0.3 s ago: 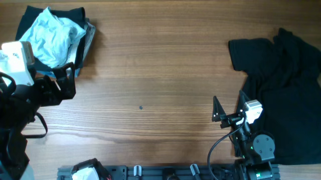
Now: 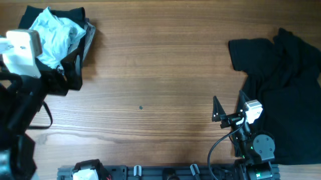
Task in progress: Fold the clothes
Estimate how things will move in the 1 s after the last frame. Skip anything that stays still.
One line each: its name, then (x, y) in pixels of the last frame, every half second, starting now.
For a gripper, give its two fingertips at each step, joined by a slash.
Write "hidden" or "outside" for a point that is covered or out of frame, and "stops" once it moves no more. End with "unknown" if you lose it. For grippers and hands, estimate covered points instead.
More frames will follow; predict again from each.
robot's left gripper: (38, 45)/(79, 50) (65, 80)/(99, 84) (82, 94)/(109, 96)

